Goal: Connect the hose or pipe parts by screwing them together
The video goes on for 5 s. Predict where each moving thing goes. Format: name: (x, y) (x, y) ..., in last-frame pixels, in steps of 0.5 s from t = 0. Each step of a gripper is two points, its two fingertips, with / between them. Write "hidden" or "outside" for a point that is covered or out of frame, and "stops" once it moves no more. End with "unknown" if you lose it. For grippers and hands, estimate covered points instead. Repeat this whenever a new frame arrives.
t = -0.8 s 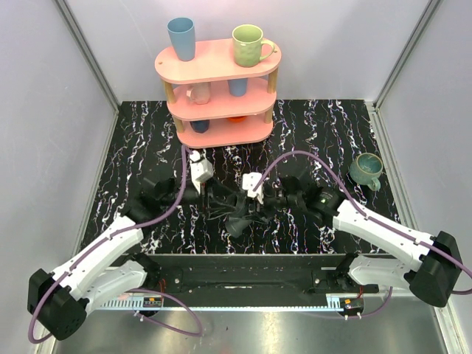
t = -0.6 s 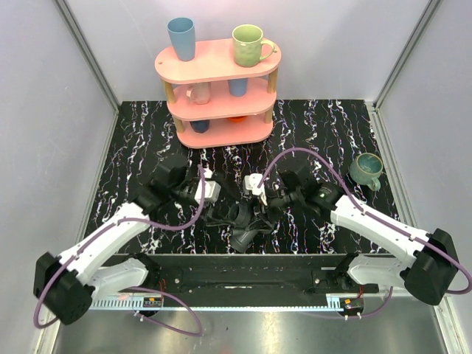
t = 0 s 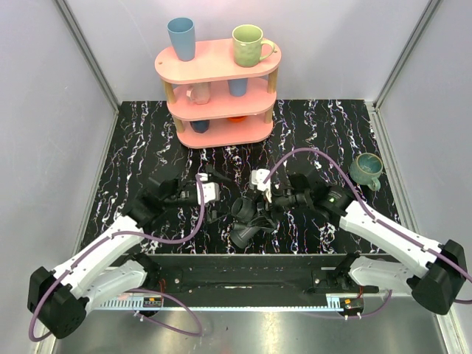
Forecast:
dark grey T-shaped pipe fitting: (245, 223) (245, 221) (245, 217) (245, 216) (245, 214) (244, 211) (256, 194) (288, 181) (290, 179) stops
left gripper: (232, 181)/(227, 215) (230, 185)/(217, 203) (236, 186)/(218, 198) (241, 195)/(229, 207) (235, 203)/(224, 216) (225, 195)/(218, 210) (210, 181)/(198, 196) (209, 184)/(198, 198) (207, 183)/(196, 201) (204, 182)/(193, 203) (202, 181)/(190, 206)
right gripper: (250, 206)/(253, 223) (251, 205)/(254, 222) (250, 201)/(253, 219) (248, 201)/(253, 217) (248, 199)/(252, 215) (252, 197)/(250, 214) (258, 182)/(261, 197) (288, 171)/(296, 179) (297, 170)/(305, 182) (307, 170)/(315, 187) (316, 170)/(325, 191)

